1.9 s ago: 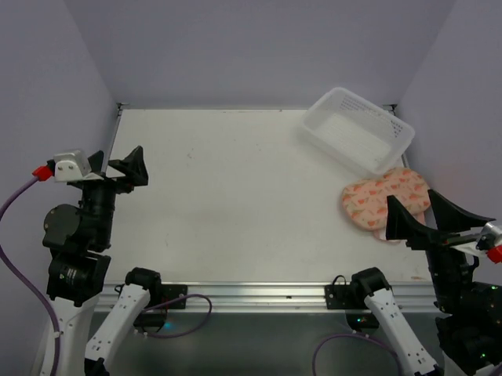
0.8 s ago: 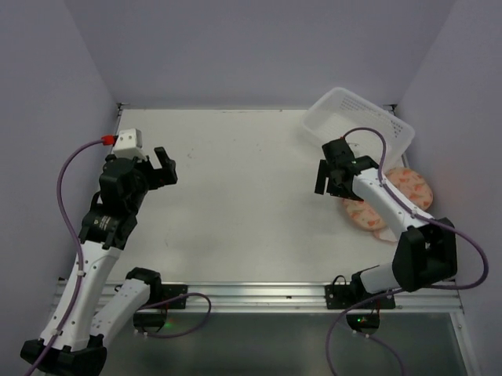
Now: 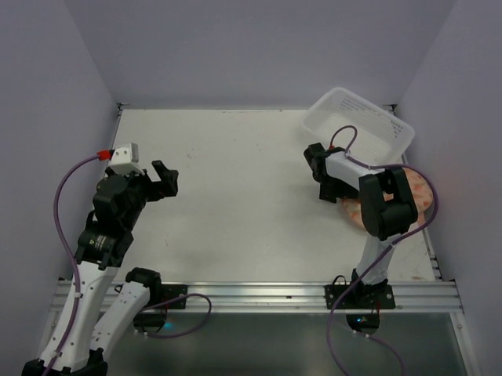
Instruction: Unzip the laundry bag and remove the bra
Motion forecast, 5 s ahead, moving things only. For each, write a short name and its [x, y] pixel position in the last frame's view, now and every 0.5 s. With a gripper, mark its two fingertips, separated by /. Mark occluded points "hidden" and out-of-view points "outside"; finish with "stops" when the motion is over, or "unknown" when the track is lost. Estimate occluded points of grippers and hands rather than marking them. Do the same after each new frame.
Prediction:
peach patterned laundry bag: [387, 200] [360, 209] [270, 200] [269, 206] [270, 207] [257, 195] [251, 190] [250, 190] [251, 190] [254, 185] [253, 183]
robot's left gripper: [148, 174]/[177, 171] [149, 175]/[178, 172] [146, 176]/[175, 172] [144, 181]/[173, 175] [194, 200]/[215, 195] [200, 205]/[220, 199] [210, 212]/[227, 204] [230, 211]/[245, 202] [241, 213]/[247, 209] [251, 198]/[251, 198] [252, 196]/[252, 196]
robot's right gripper: [337, 200]/[359, 200] [326, 208]/[326, 208] [237, 213]/[237, 213] [265, 245]/[276, 235] [284, 217]/[304, 215] [260, 202]/[275, 199] [250, 179]/[268, 172] [277, 190]/[300, 185] [280, 210]/[300, 206] [270, 227]/[287, 222] [252, 225]/[266, 219]

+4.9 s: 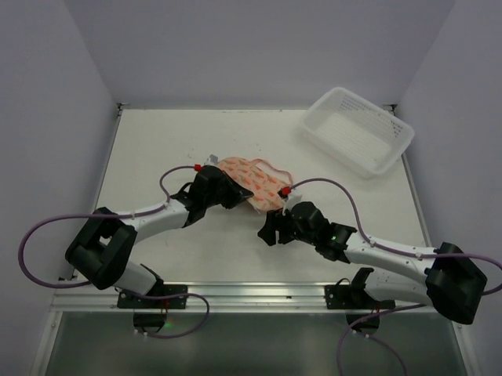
peach patterned laundry bag: [253, 183] [253, 183] [253, 183] [252, 184] [256, 182] [258, 181] [254, 182] [257, 183] [265, 187] [262, 192] [257, 196]
robot's left gripper: [252, 194]/[253, 194] [251, 196]/[251, 195] [250, 196]/[250, 196] [250, 197]/[250, 197] [243, 195]/[243, 195] [219, 195]/[238, 184] [224, 216]/[239, 202] [228, 208]/[228, 208] [222, 191]/[234, 186] [204, 204]/[222, 189] [219, 219]/[229, 208]
robot's right gripper: [258, 233]/[272, 228] [247, 218]/[259, 213] [250, 213]/[255, 211] [259, 213]/[259, 213] [279, 213]/[279, 213] [252, 222]/[252, 222] [236, 217]/[236, 217] [272, 219]/[272, 219] [274, 217]/[274, 217] [242, 217]/[242, 217] [235, 221]/[235, 221]

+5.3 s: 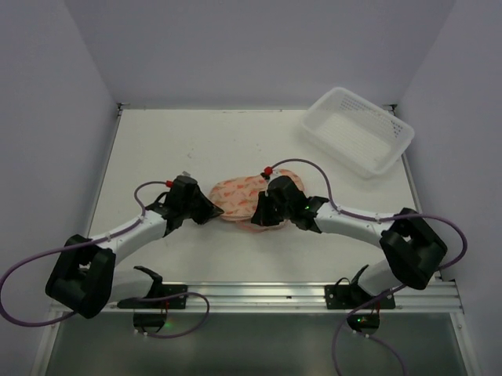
peach patterned laundry bag: [256, 198] [247, 192] [241, 183] [240, 179] [239, 180] [251, 178] [253, 177] [256, 178] [257, 186] [252, 194] [240, 191]
robot's left gripper: [222, 211]/[222, 211] [209, 189]/[209, 189] [201, 187]/[219, 172] [216, 209]/[231, 194] [232, 207]/[232, 207] [228, 191]/[233, 188] [209, 203]/[226, 188] [230, 205]/[230, 204] [228, 211]/[228, 211] [214, 231]/[232, 218] [190, 198]/[213, 190]
robot's right gripper: [253, 220]/[253, 220] [287, 211]/[287, 211] [249, 219]/[249, 219] [234, 216]/[234, 216] [241, 220]/[241, 220] [271, 217]/[271, 217] [241, 213]/[241, 213] [240, 215]/[240, 215] [255, 220]/[259, 220] [277, 201]/[293, 205] [254, 177]/[268, 177]

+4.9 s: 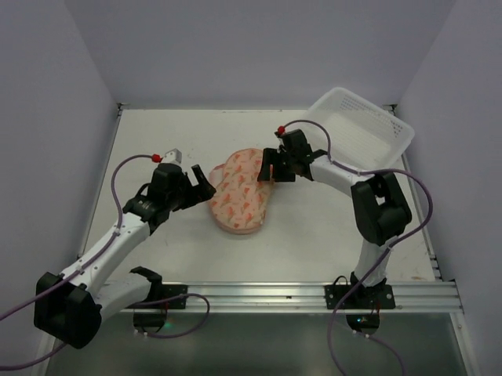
peach patterned laundry bag: [241, 191] [235, 190] [235, 190] [235, 190] [235, 190] [242, 190] [255, 192] stops
robot's left gripper: [192, 199]/[215, 190] [194, 201]/[215, 195] [207, 195]/[216, 191] [211, 193]/[214, 192] [211, 188]/[211, 188] [261, 158]/[265, 158] [290, 169]/[313, 169] [206, 144]/[228, 135] [166, 188]/[190, 178] [165, 190]/[189, 180] [165, 191]/[189, 182]
robot's right gripper: [258, 179]/[274, 180] [250, 184]/[267, 182] [282, 193]/[305, 192] [291, 202]/[313, 201] [291, 202]/[313, 202] [312, 191]/[336, 193] [328, 190]/[352, 193] [284, 189]/[306, 189] [242, 179]/[260, 180] [235, 186]/[249, 188] [234, 183]/[244, 184]

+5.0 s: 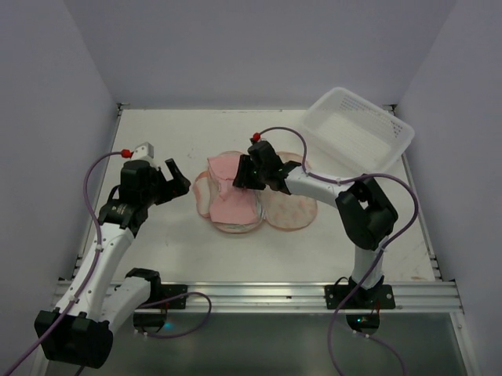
pink bra: [233, 190] [231, 190] [241, 186] [266, 120] [333, 115] [349, 126] [349, 141] [350, 145] stops
robot's left gripper: [165, 191]/[189, 182] [166, 192]/[191, 184] [166, 192]/[191, 184] [166, 192]/[191, 184] [166, 192]/[191, 184] [166, 194]/[191, 186] [167, 194]/[192, 187] [174, 193]/[197, 185] [172, 202]/[196, 194] [160, 201]/[186, 195] [159, 201]/[185, 194]
robot's right gripper: [234, 183]/[244, 184] [236, 183]/[238, 183] [236, 167]/[236, 167] [287, 90]/[287, 90] [363, 84]/[363, 84] [368, 101]/[368, 101] [332, 119]/[339, 139] [301, 104]/[321, 118] [247, 188]/[267, 190] [233, 198]/[252, 197] [235, 195]/[244, 195]

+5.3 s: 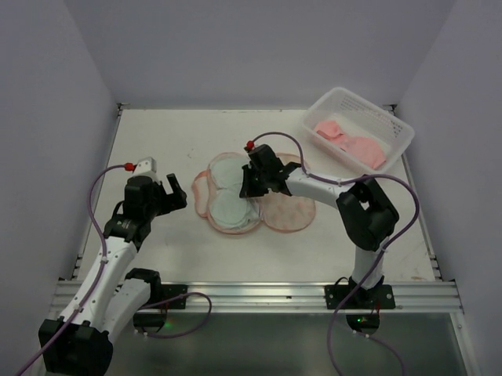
peach patterned laundry bag: [258, 193] [258, 193] [258, 193] [258, 193] [258, 193] [258, 193] [258, 193] [251, 191] [253, 187] [271, 184] [279, 185]
pale mint bra: [234, 193] [244, 144] [325, 116] [359, 117] [349, 131] [345, 136] stops
robot's right gripper: [241, 195]/[241, 195] [252, 133]/[252, 133] [359, 83]/[359, 83] [386, 100]/[386, 100] [344, 125]/[347, 136] [344, 111]/[361, 132] [306, 196]/[324, 205] [299, 205]/[313, 213] [305, 207]/[305, 207] [309, 161]/[309, 161] [272, 205]/[272, 205]

